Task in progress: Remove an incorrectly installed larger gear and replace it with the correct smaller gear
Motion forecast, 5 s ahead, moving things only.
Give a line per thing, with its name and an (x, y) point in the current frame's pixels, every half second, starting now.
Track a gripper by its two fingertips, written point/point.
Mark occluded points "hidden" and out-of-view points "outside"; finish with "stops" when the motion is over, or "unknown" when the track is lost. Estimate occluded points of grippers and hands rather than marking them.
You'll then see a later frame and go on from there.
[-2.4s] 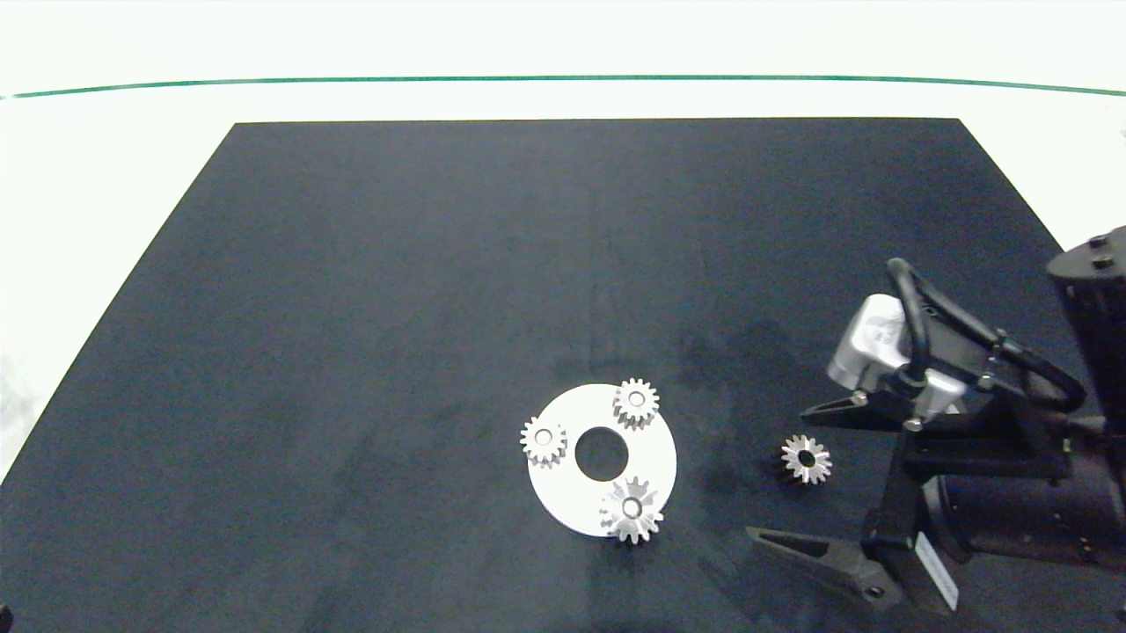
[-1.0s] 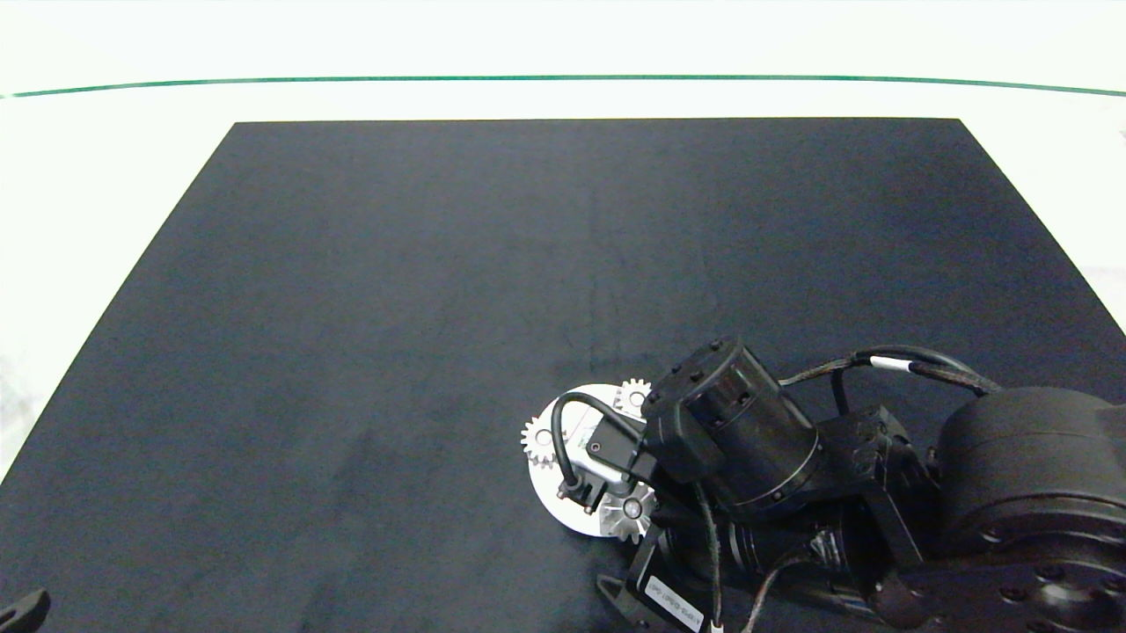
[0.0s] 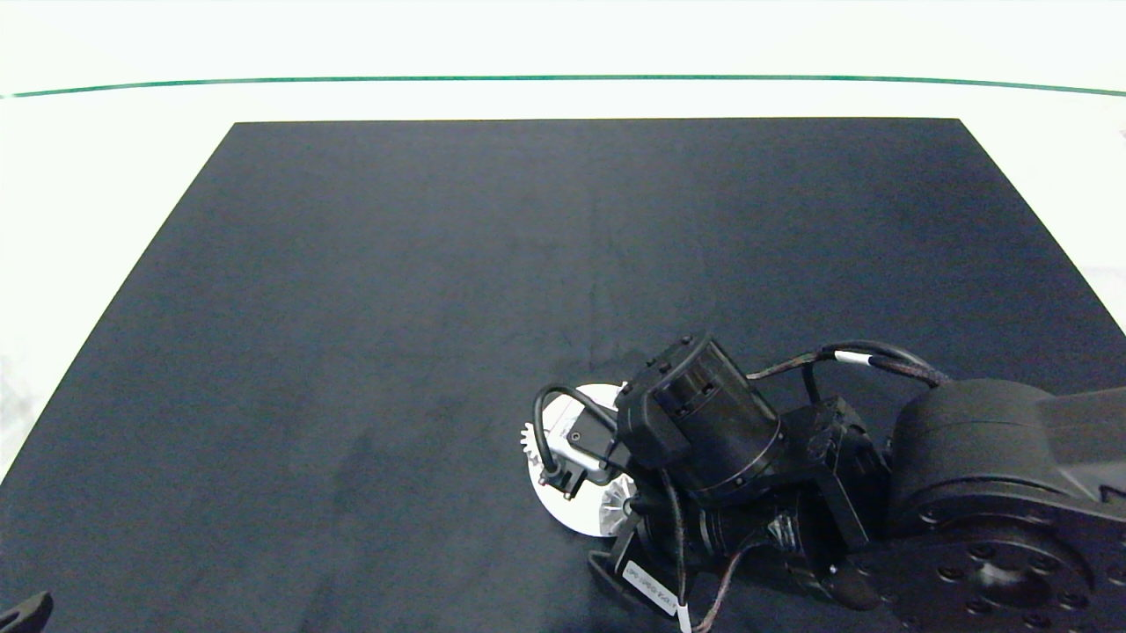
robot's right gripper: (593, 546)/(634, 468) (597, 539)/(630, 477) (604, 535)/(627, 489) (610, 529)/(627, 496) (607, 513)/(625, 479) (605, 507)/(623, 472) (586, 542)/(646, 432) (589, 555)/(648, 444) (592, 571)/(647, 460) (595, 576)/(649, 467) (591, 559)/(642, 462)

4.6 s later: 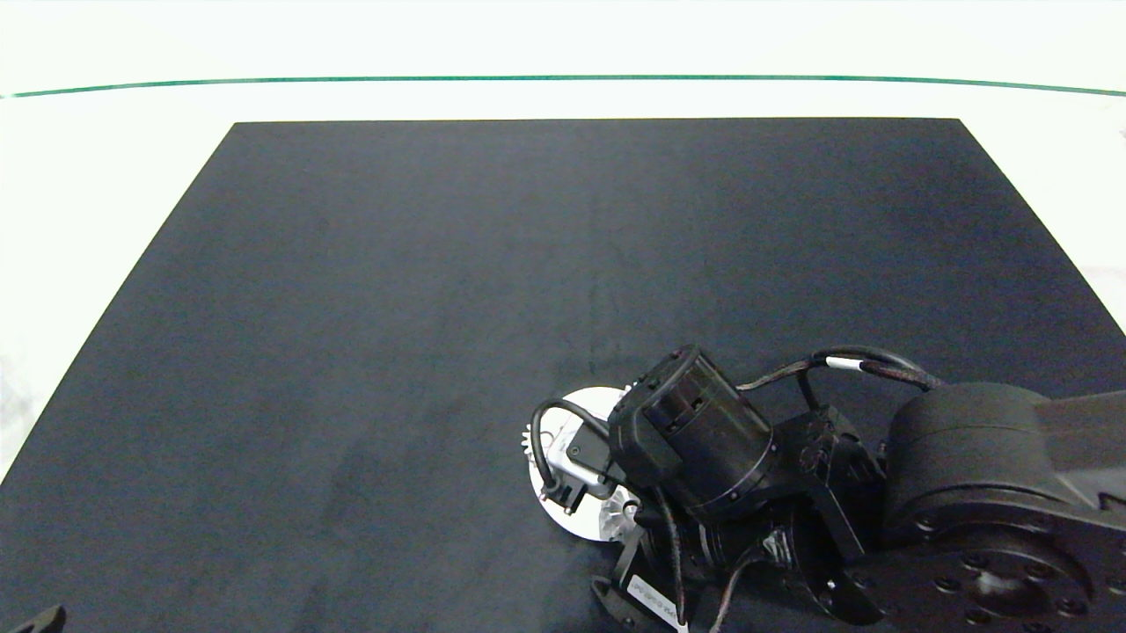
large silver gear: (630, 513) (630, 513) (630, 513) (630, 513) (630, 513) (630, 513) (627, 508) (632, 486) (646, 455) (767, 390) (832, 360)
robot's right gripper: (594, 574)/(648, 466) (592, 557)/(641, 464) (597, 548)/(637, 471) (601, 541)/(633, 481) (608, 532)/(631, 487) (612, 526)/(628, 496) (608, 518)/(624, 488) (606, 505)/(623, 474) (629, 445)/(648, 418) (757, 379)/(778, 361) (824, 361)/(846, 349)

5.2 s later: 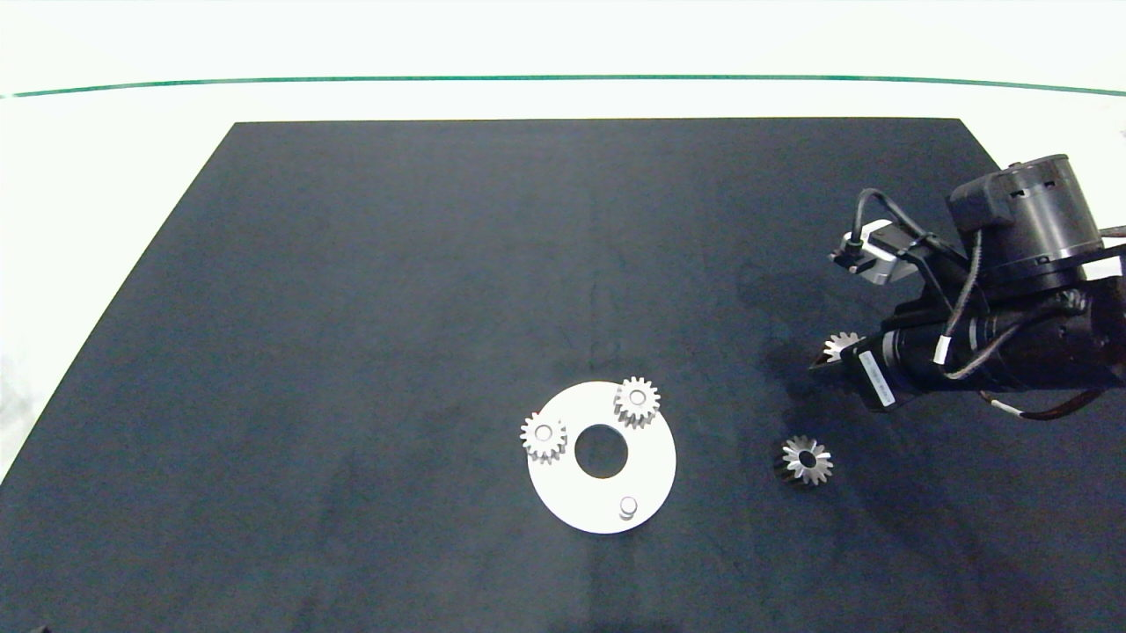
large silver gear: (846, 355) (828, 378) stops
robot's right gripper: (826, 360)/(848, 348) (788, 386)/(866, 347) (783, 427)/(859, 375) (788, 466)/(865, 411) (762, 460)/(839, 411) (754, 478)/(825, 429) (761, 473)/(821, 433) (768, 469)/(815, 437) (774, 465)/(811, 440) (781, 460)/(805, 444) (785, 461)/(802, 450)

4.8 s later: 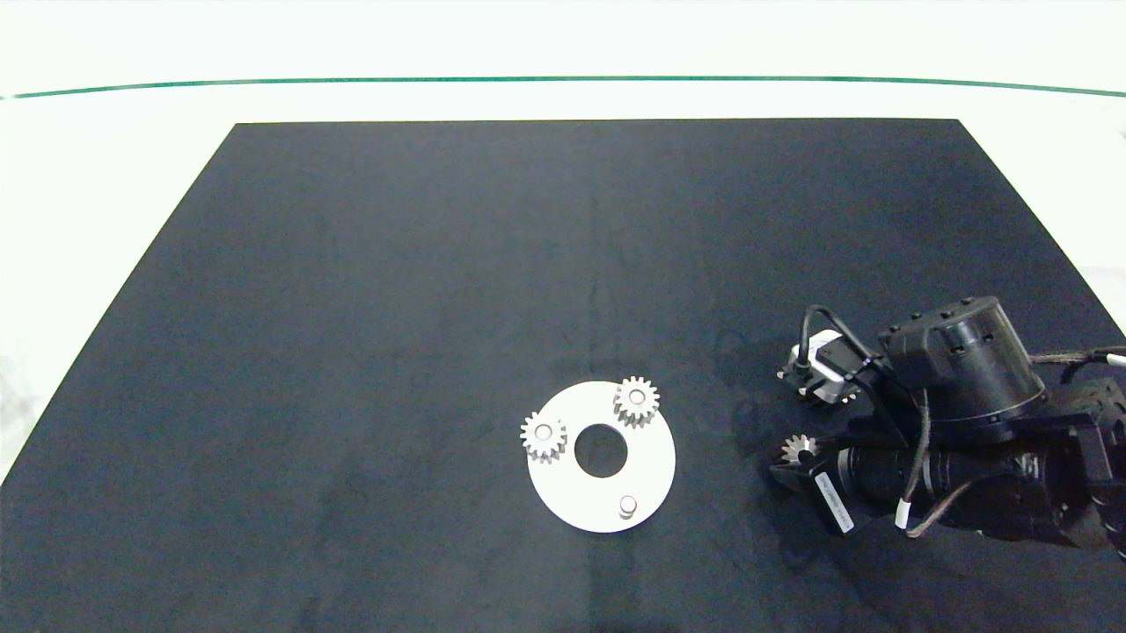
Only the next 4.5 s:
small silver gear: (804, 457) (798, 454) (762, 459) (717, 466) (667, 475) (644, 496) (635, 501) (626, 497) stops
robot's right gripper: (784, 459)/(802, 447) (780, 456)/(798, 444) (745, 456)/(762, 440) (699, 464)/(715, 444) (649, 477)/(665, 456) (624, 500)/(640, 478) (618, 507)/(633, 486) (608, 499)/(624, 478) (573, 536)/(642, 444) (572, 529)/(643, 437)

